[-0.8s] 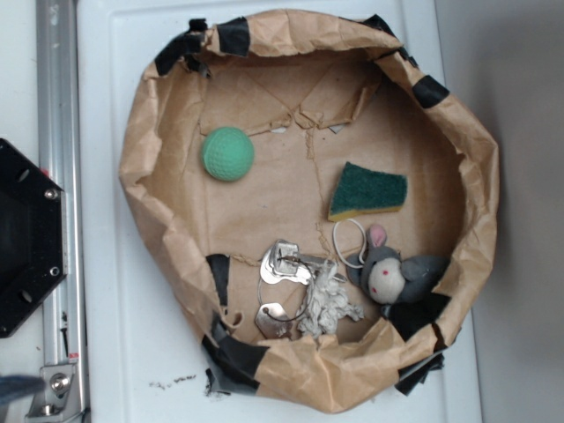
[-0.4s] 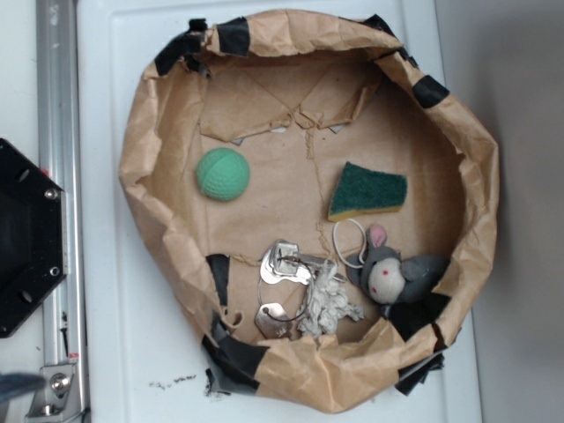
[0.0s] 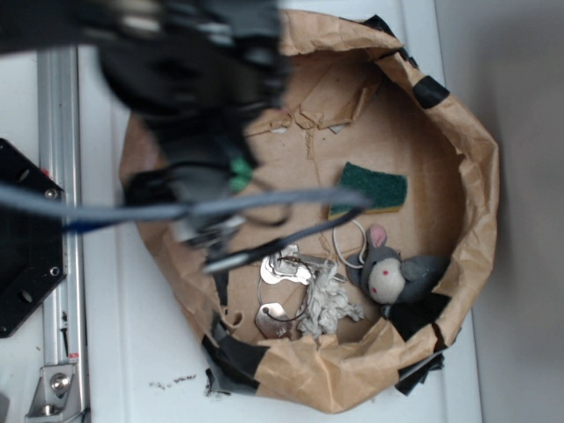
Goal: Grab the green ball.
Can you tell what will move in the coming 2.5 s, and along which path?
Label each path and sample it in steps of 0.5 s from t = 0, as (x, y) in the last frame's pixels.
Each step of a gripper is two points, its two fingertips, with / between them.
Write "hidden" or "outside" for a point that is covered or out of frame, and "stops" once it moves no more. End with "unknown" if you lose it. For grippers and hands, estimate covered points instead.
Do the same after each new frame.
robot's right gripper: (155, 107)/(179, 217) (219, 135)/(227, 215) (230, 161)/(224, 234) (249, 161)/(244, 221) (249, 160)/(246, 203) (259, 139)/(258, 181)

